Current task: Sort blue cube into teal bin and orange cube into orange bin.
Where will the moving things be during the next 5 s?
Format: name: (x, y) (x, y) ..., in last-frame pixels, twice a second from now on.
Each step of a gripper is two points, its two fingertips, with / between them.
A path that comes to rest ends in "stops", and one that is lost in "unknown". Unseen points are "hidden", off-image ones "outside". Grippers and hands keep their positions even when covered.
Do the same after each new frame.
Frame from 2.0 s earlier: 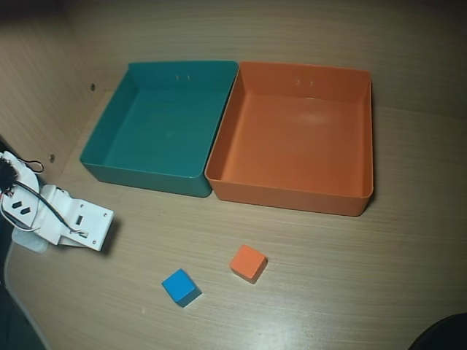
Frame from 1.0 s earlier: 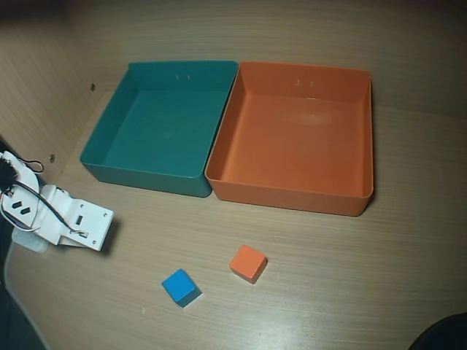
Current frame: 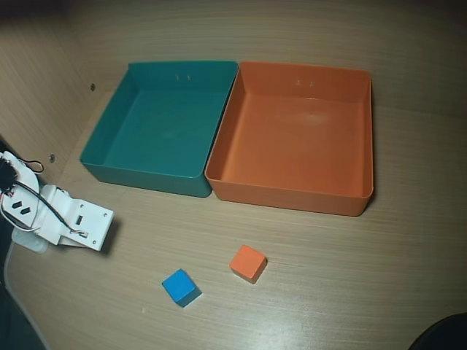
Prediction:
gripper: (91, 248)/(91, 248) (91, 248)/(91, 248) (91, 248)/(91, 248) (77, 246)/(94, 221) (102, 262)/(139, 218) (133, 277)/(183, 239) (156, 295)/(201, 256) (155, 302)/(200, 266) (164, 307)/(206, 272) (167, 309)/(205, 278) (170, 307)/(184, 296)

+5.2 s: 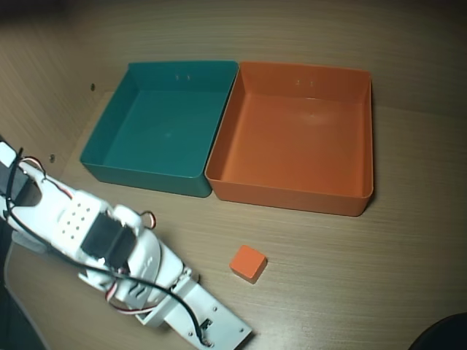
blue cube: hidden hidden (164, 88) (161, 95) (172, 120) (182, 137) (182, 137) hidden (182, 137) stops
gripper: (177, 303)/(191, 290) (203, 168)/(211, 147) (174, 100)/(173, 87) (166, 110)/(165, 98) (167, 112)/(166, 89) (174, 110)/(174, 87) (194, 144)/(197, 133) (210, 204)/(215, 191) (211, 269)/(234, 217) (231, 278)/(253, 226) (230, 283)/(260, 239)

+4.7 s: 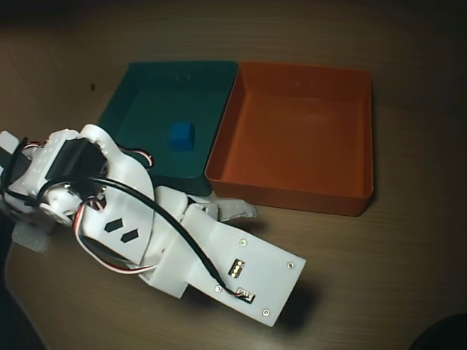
orange cube: hidden hidden hidden hidden hidden hidden (254, 107) (268, 113) (282, 118) (295, 144) (295, 144)
gripper: (227, 282)/(256, 233) (233, 277)/(260, 235) (248, 282)/(273, 242) (248, 284)/(267, 254) (248, 285)/(258, 268) (259, 190)/(267, 166) (258, 106)/(256, 89) (292, 127)/(288, 112) (298, 130)/(294, 114) (296, 129)/(287, 93) (297, 130)/(295, 120)

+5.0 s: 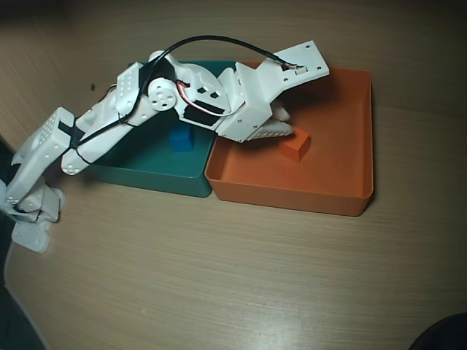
gripper: (297, 130)/(295, 120) (298, 121)/(298, 121) (241, 144)/(241, 143) (118, 219)/(118, 218) (97, 243)/(97, 242) (93, 248)/(93, 247) stops

